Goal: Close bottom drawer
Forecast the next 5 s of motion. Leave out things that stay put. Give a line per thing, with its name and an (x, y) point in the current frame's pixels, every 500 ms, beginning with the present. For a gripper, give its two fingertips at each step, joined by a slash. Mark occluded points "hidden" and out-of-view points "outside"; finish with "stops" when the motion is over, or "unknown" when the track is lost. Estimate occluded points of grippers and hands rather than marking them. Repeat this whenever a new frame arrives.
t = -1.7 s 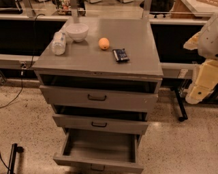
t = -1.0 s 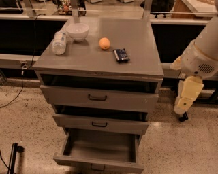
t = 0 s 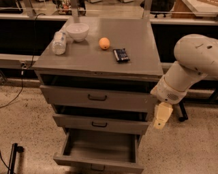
robot gripper with yellow fingers: (151, 92)/(157, 128) (139, 112)/(143, 154) (130, 122)/(134, 166) (123, 127)/(126, 170) (117, 130)/(120, 171) (114, 132)/(115, 171) (112, 135)/(111, 173) (110, 136)/(106, 171) (110, 142)/(106, 170) (109, 154)/(107, 172) (108, 167)/(108, 173)

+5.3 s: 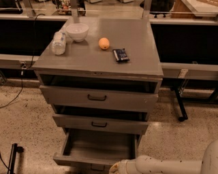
gray bottom drawer with black handle: (99, 152) (99, 152) (99, 152) (99, 152) (99, 152) (99, 151) (99, 149) (100, 146) (101, 144) (101, 141) (101, 141)
robot gripper with yellow fingers: (110, 171)/(110, 173) (110, 171)/(110, 173) (110, 171)/(110, 173) (111, 171)/(111, 173) (112, 171)/(112, 173) (112, 171)/(112, 173) (113, 169)/(113, 171) (114, 164)/(114, 166) (116, 159)/(115, 161) (117, 154)/(116, 156) (117, 151)/(117, 153)

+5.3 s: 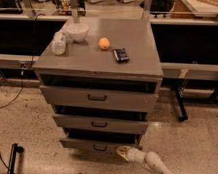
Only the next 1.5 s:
robot gripper with yellow fingers: (118, 149)/(117, 151) (119, 145)/(118, 147) (120, 142)/(120, 144) (121, 140)/(121, 142)

